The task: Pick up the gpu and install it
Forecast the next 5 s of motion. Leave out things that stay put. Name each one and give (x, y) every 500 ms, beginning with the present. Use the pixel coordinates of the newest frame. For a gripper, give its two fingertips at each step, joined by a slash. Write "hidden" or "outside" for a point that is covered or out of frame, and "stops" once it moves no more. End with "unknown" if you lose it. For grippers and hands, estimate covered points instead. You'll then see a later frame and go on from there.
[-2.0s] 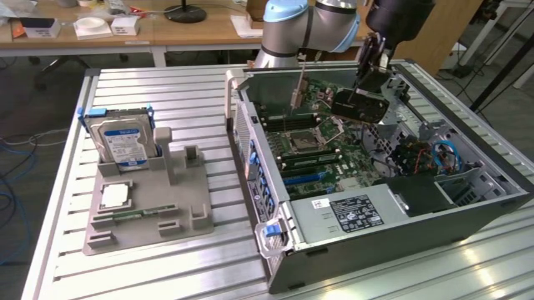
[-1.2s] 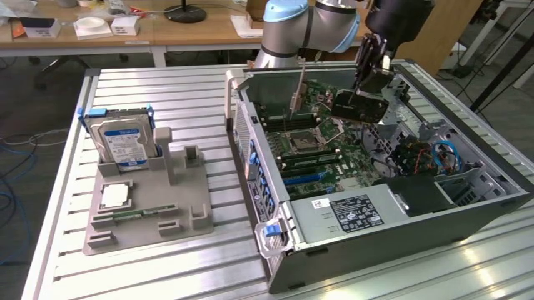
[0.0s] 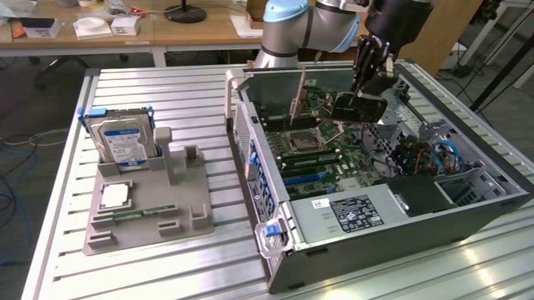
green graphics card with black heatsink: (340, 104) (340, 105) (340, 107) (340, 108) (340, 109) (340, 111) (340, 112) (339, 114) (339, 116) (335, 121) (333, 126)
gripper: (353, 101)/(354, 106) (352, 101)/(355, 107) (352, 102)/(355, 108) (352, 103)/(355, 109) (352, 103)/(355, 109) (352, 104)/(356, 110) (352, 104)/(356, 110) (351, 105)/(356, 110) (350, 110)/(355, 116) (346, 114)/(350, 120) (344, 120)/(348, 126)

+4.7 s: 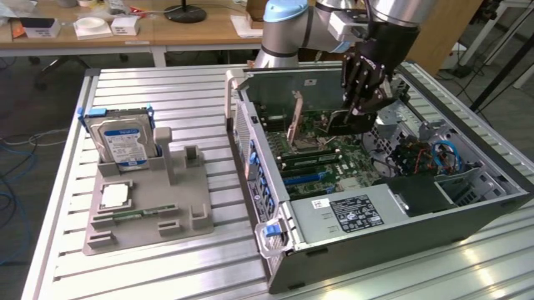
green graphics card with black heatsink: (334, 123) (332, 128) (329, 133) (326, 139) (325, 144) (325, 146) (323, 148) (320, 149) (317, 152) (315, 155) (313, 158)
gripper: (345, 116)/(349, 122) (344, 122)/(348, 128) (341, 128)/(345, 134) (339, 134)/(342, 140) (337, 138)/(341, 144) (337, 140)/(341, 146) (335, 141)/(338, 147) (330, 143)/(334, 149) (327, 146)/(331, 153) (325, 150)/(328, 156) (323, 152)/(327, 158)

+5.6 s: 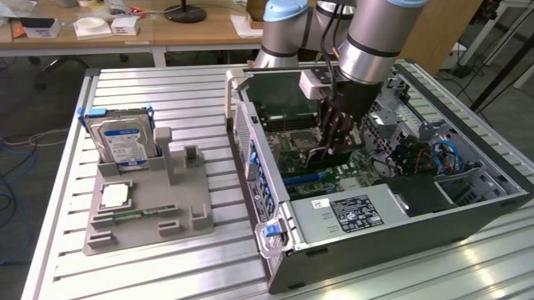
green graphics card with black heatsink: (312, 159) (310, 160) (309, 161) (308, 163) (307, 164) (305, 165) (304, 166) stops
gripper: (323, 153)/(326, 159) (320, 154)/(324, 161) (318, 156)/(321, 162) (316, 157)/(319, 163) (314, 158)/(317, 164) (313, 159)/(316, 165) stops

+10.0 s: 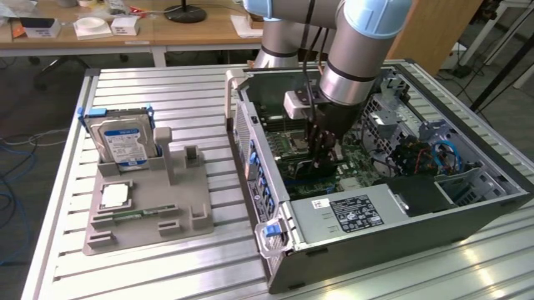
gripper: (309, 166)/(312, 172) (309, 164)/(313, 173) (309, 160)/(315, 172) (311, 151)/(318, 165) (312, 151)/(318, 164) (314, 155)/(316, 159) (315, 157)/(315, 157) (315, 157)/(315, 157) (314, 157)/(314, 157) (309, 160)/(309, 160) (308, 162)/(308, 162)

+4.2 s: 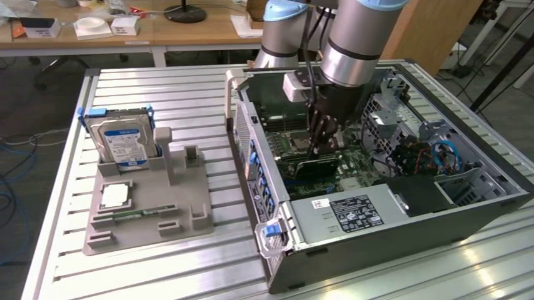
gripper: (312, 158)/(312, 158) (308, 161)/(309, 161) (308, 163)/(308, 163) (308, 163)/(308, 164) (305, 164)/(305, 164) (304, 164)/(304, 164) (304, 159)/(304, 160) (302, 157)/(302, 157) (298, 156)/(298, 157) (295, 157)/(295, 157) (291, 157)/(291, 158)

